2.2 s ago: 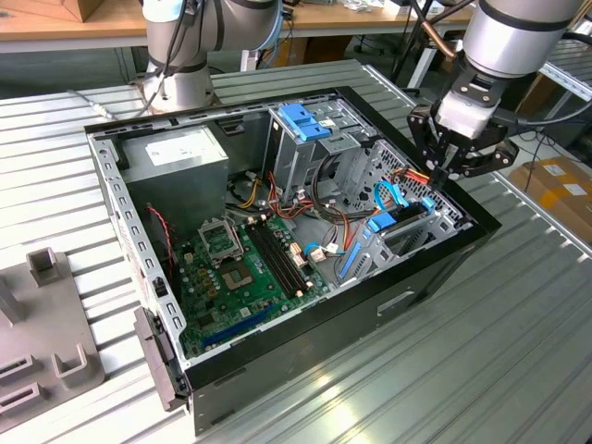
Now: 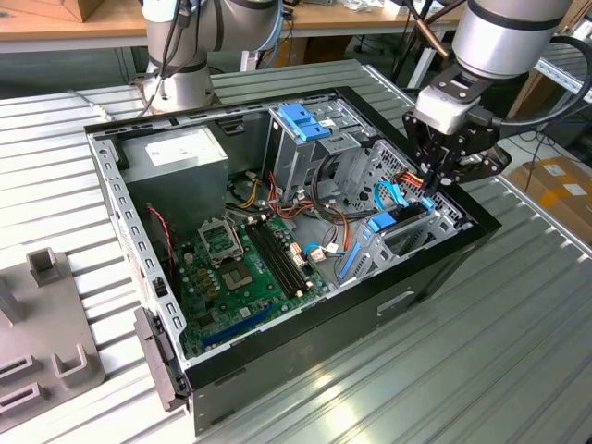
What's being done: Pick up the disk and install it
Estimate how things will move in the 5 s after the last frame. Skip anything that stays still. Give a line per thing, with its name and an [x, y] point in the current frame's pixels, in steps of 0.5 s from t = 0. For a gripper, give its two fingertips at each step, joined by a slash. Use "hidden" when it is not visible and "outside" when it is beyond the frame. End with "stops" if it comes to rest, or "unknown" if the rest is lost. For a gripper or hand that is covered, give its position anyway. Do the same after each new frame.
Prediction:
gripper: [430, 185]/[434, 187] [426, 182]/[430, 185] [426, 183]/[430, 186] [424, 180]/[427, 183] [423, 183]/[427, 186] [423, 184]/[426, 187] [421, 186]/[425, 190] [419, 187]/[422, 191] [416, 191]/[419, 195] stops

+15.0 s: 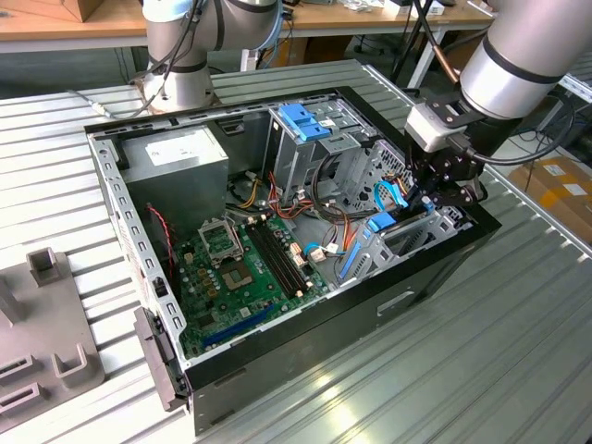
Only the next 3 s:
gripper: [412, 199]/[414, 203] [410, 197]/[416, 205] [412, 193]/[419, 201] [418, 185]/[424, 193] [420, 180]/[427, 189] [417, 182]/[423, 190] [410, 178]/[417, 186]

